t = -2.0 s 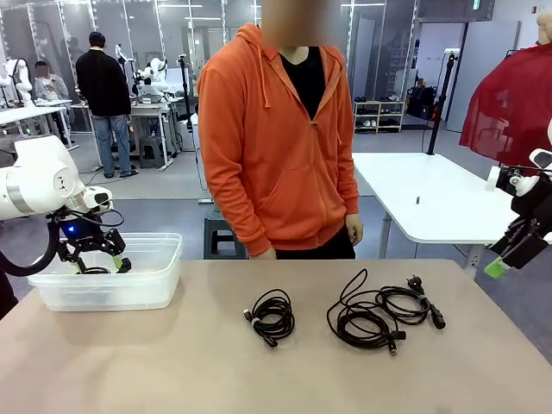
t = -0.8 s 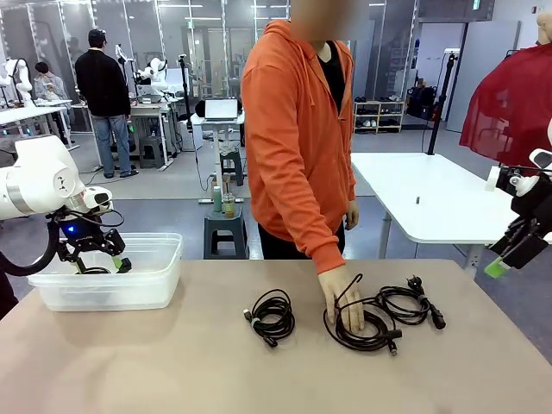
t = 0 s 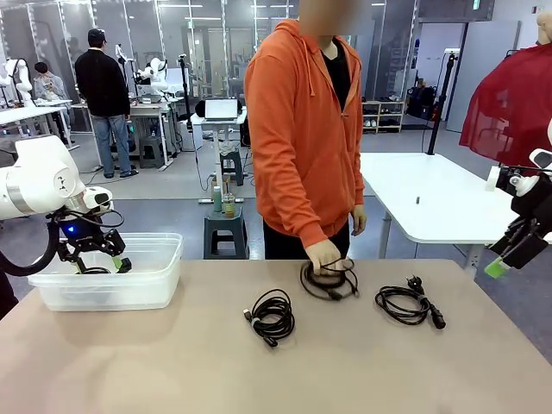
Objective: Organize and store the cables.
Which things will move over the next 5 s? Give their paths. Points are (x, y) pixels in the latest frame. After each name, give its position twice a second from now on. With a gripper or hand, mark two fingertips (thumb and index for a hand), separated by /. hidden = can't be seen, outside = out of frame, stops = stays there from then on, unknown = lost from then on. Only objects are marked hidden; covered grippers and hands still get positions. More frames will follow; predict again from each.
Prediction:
thin black coiled cable: (329, 279) (328, 239) (338, 209) (337, 188) (341, 152) (345, 142) (346, 138) (354, 136) (366, 139) (379, 142) (379, 141)
hand on the left: (342, 267)/(334, 275) (336, 228)/(326, 238) (339, 196)/(330, 207) (345, 172)/(337, 184) (340, 141)/(342, 156) (345, 134)/(345, 151) (344, 129)/(346, 146) (348, 132)/(354, 145) (358, 141)/(366, 150) (362, 153)/(372, 158) (362, 150)/(376, 154)
hand on the right: (354, 230)/(354, 235) (355, 229)/(353, 237) (358, 205)/(363, 218) (347, 181)/(350, 191) (351, 144)/(347, 158) (350, 130)/(349, 149) (351, 128)/(348, 148) (360, 128)/(354, 147) (373, 129)/(367, 148) (389, 129)/(384, 148) (386, 129)/(380, 148)
robot's left gripper: (116, 265)/(83, 269) (116, 256)/(84, 258) (110, 243)/(77, 245) (109, 240)/(76, 241) (101, 225)/(70, 224) (90, 222)/(61, 211) (81, 236)/(58, 215) (76, 240)/(56, 219) stops
robot's right gripper: (495, 253)/(490, 273) (495, 253)/(490, 273) (495, 253)/(490, 273) (495, 253)/(490, 273) (496, 251)/(492, 271) (502, 247)/(492, 264) (508, 251)/(493, 265) (512, 250)/(490, 261) (514, 251)/(490, 261) (498, 259)/(471, 266) (474, 266)/(442, 268)

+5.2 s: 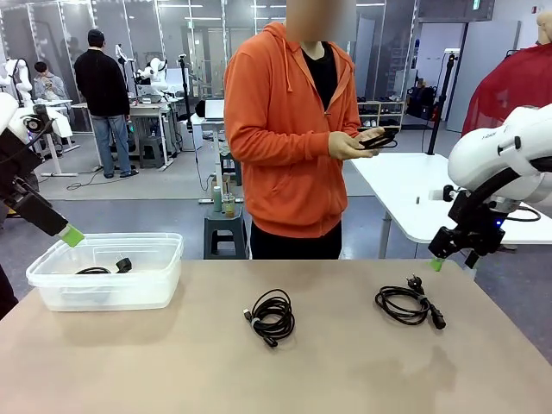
black power cord with plug: (409, 303) (409, 303) (409, 303) (409, 303) (409, 303) (409, 303) (410, 304) (413, 296) (427, 269) (411, 260) (387, 256)
thin black coiled cable: (377, 141) (380, 137) (371, 138) (366, 145) (364, 140) (362, 139) (363, 142) (367, 139) (366, 142) (365, 144) (364, 146)
hand on the left: (362, 147)/(378, 152) (360, 133)/(376, 154) (358, 136)/(369, 148) (362, 139)/(366, 154) (363, 133)/(361, 147) (365, 133)/(365, 147) (361, 141)/(367, 149) (362, 140)/(365, 149) (358, 139)/(363, 150) (362, 143)/(363, 152) (369, 147)/(363, 156)
hand on the right: (382, 129)/(376, 148) (388, 124)/(381, 144) (371, 131)/(369, 149) (363, 142)/(370, 157) (362, 154)/(355, 166) (373, 126)/(363, 154) (373, 135)/(362, 155) (385, 133)/(374, 151) (381, 134)/(374, 149) (380, 136)/(373, 151) (379, 140)/(372, 153)
robot's right gripper: (468, 267)/(436, 268) (461, 276)/(427, 275) (449, 286)/(416, 285) (439, 298)/(407, 296) (436, 304)/(406, 303) (428, 305)/(414, 305) (424, 304)/(420, 304) (426, 297)/(420, 297) (440, 264)/(435, 264) (433, 253)/(427, 254) (399, 245)/(394, 247)

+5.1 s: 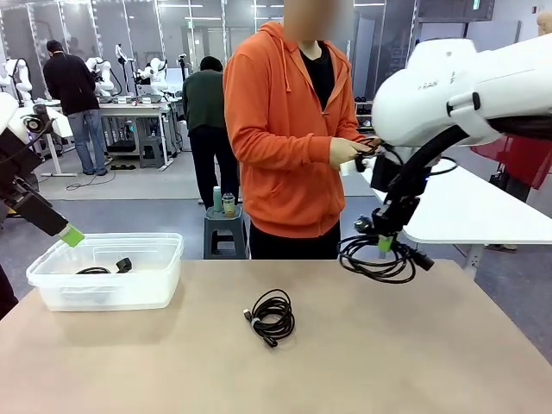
black power cord with plug: (382, 255) (338, 279) (291, 307) (300, 338) (306, 357) (312, 363) (314, 367) stops
thin black coiled cable: (364, 147) hidden hidden hidden (365, 152) (357, 154) (349, 154) stops
hand on the left: (370, 148)/(363, 156) outside outside outside (367, 146)/(369, 158) (364, 149)/(359, 160) (358, 152)/(350, 160) (355, 152)/(351, 160) (356, 153)/(354, 163) (360, 154)/(358, 164) (362, 149)/(358, 159)
hand on the right: (379, 141)/(372, 154) outside outside outside (378, 146)/(370, 159) (368, 148)/(361, 161) (357, 148)/(350, 161) (349, 145)/(351, 158) (348, 144)/(353, 158) (353, 145)/(356, 159) (357, 144)/(356, 160)
robot's left gripper: (77, 240)/(56, 219) (77, 240)/(56, 219) (77, 240)/(56, 219) (77, 240)/(56, 219) (77, 240)/(56, 219) (77, 240)/(56, 219) (77, 240)/(56, 219) (77, 240)/(56, 219) (77, 240)/(56, 219) (77, 240)/(57, 218) (132, 241)/(116, 212)
robot's right gripper: (391, 246)/(386, 249) (327, 271)/(322, 274) (301, 299)/(296, 302) (309, 329)/(304, 332) (316, 350)/(310, 354) (322, 353)/(317, 356) (328, 356)/(316, 364) (332, 341)/(308, 356) (352, 315)/(324, 328) (418, 288)/(393, 298) (478, 279)/(454, 287)

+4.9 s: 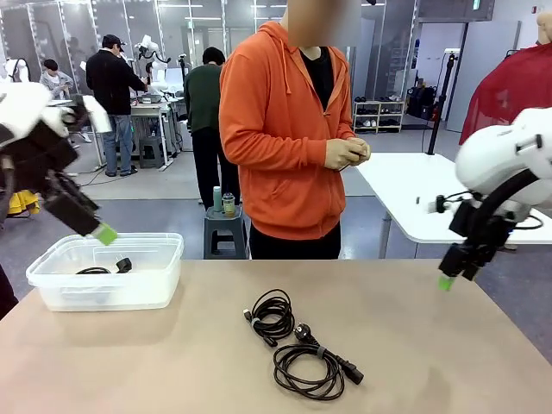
thin black coiled cable: (352, 151) (349, 155) (348, 159) (347, 159) (347, 159) (350, 160) (353, 159) (355, 155) (363, 148) (375, 151) hidden
hand on the left: (363, 148)/(359, 158) (360, 153)/(354, 164) (358, 159)/(355, 169) (354, 159)/(353, 167) (350, 157)/(351, 165) (353, 159)/(354, 166) (357, 158)/(358, 165) (363, 153)/(365, 161) (365, 141)/(362, 154) (377, 156)/(380, 164) (395, 179)/(401, 182)
hand on the right: (357, 143)/(356, 159) (355, 148)/(356, 163) (353, 153)/(356, 167) (352, 154)/(354, 167) (352, 155)/(354, 166) (357, 156)/(357, 166) (360, 155)/(361, 164) (361, 150)/(363, 159) (367, 137)/(366, 149) (377, 141)/(376, 152) outside
robot's left gripper: (112, 239)/(97, 210) (213, 249)/(195, 220) (263, 253)/(242, 228) (279, 266)/(257, 240) (288, 280)/(267, 251) (289, 284)/(269, 255) (300, 293)/(282, 262) (320, 313)/(303, 280) (326, 315)/(309, 282) stops
robot's right gripper: (467, 280)/(443, 288) (501, 281)/(478, 287) (497, 275)/(477, 283) (489, 250)/(468, 258) (502, 246)/(485, 259) stops

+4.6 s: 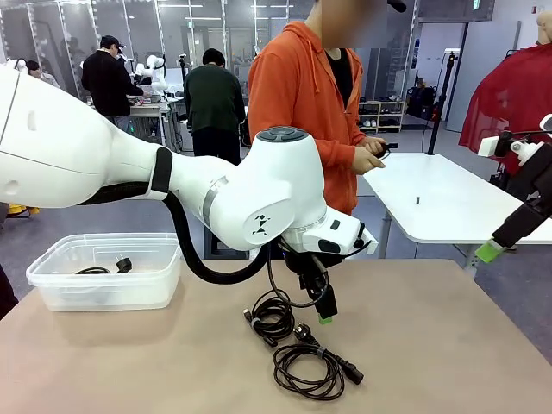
thin black coiled cable: (378, 151) hidden hidden hidden hidden (353, 175) (340, 175) (328, 175) (324, 174) (325, 172) (326, 168)
small grey cable tie: (417, 200) (417, 201) (413, 198) (393, 185) (372, 172) (356, 164) (348, 164) (339, 164) (335, 162) (334, 158) (336, 153)
hand on the left: (379, 160)/(384, 166) (399, 184)/(405, 186) (411, 200)/(417, 199) (390, 184)/(395, 187) (370, 169)/(372, 175) (355, 159)/(355, 168) (348, 159)/(347, 169) (341, 159)/(338, 169) (337, 157)/(334, 166) (336, 153)/(334, 162) (337, 148)/(336, 157)
hand on the right: (379, 142)/(379, 153) outside outside outside outside (359, 158)/(359, 167) (350, 157)/(350, 169) (341, 157)/(340, 170) (337, 155)/(336, 168) (336, 151)/(335, 164) (336, 145)/(336, 158)
robot's left gripper: (326, 317)/(309, 284) (326, 317)/(309, 284) (329, 324)/(311, 291) (327, 334)/(318, 299) (330, 345)/(335, 311) (328, 359)/(335, 326) (329, 369)/(336, 337) (322, 369)/(329, 338) (326, 357)/(326, 354) (324, 356)/(325, 353) (322, 354)/(323, 348)

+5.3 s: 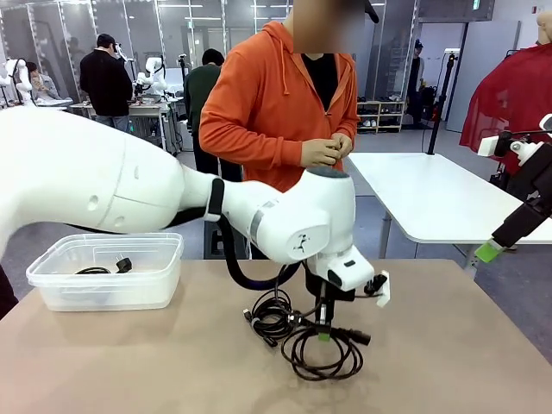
black power cord with plug: (324, 348) (323, 321) (323, 323) (312, 307) (243, 284) (160, 258) (141, 253) (137, 251) (115, 245) (89, 242) (85, 251)
thin black coiled cable: (326, 164) hidden hidden hidden (323, 161) (323, 160) (323, 160) (322, 161) (323, 160) (327, 158) (326, 179)
small grey cable tie: (338, 149) hidden hidden hidden (336, 151) (336, 151) (338, 148) (336, 148) (333, 148) (338, 148) (333, 176)
hand on the left: (340, 144)/(339, 154) outside outside outside (339, 148)/(338, 157) (339, 148)/(336, 158) (339, 143)/(338, 152) (337, 141)/(336, 149) (335, 143)/(332, 152) (337, 147)/(334, 157) (317, 175)/(316, 186)
hand on the right: (336, 141)/(338, 154) outside outside (337, 140)/(337, 154) (336, 141)/(337, 155) (336, 141)/(337, 154) (340, 141)/(338, 155) (338, 142)/(335, 154) (336, 143)/(335, 153) (336, 142)/(338, 154) (334, 171)/(335, 182)
robot's left gripper: (326, 333)/(326, 327) (322, 307)/(322, 301) (323, 308)/(323, 302) (312, 293)/(313, 287) (245, 272)/(247, 266) (164, 246)/(165, 240) (140, 239)/(139, 234) (140, 240)/(139, 235) (111, 229)/(110, 224) (91, 230)/(91, 226) (85, 239)/(86, 235)

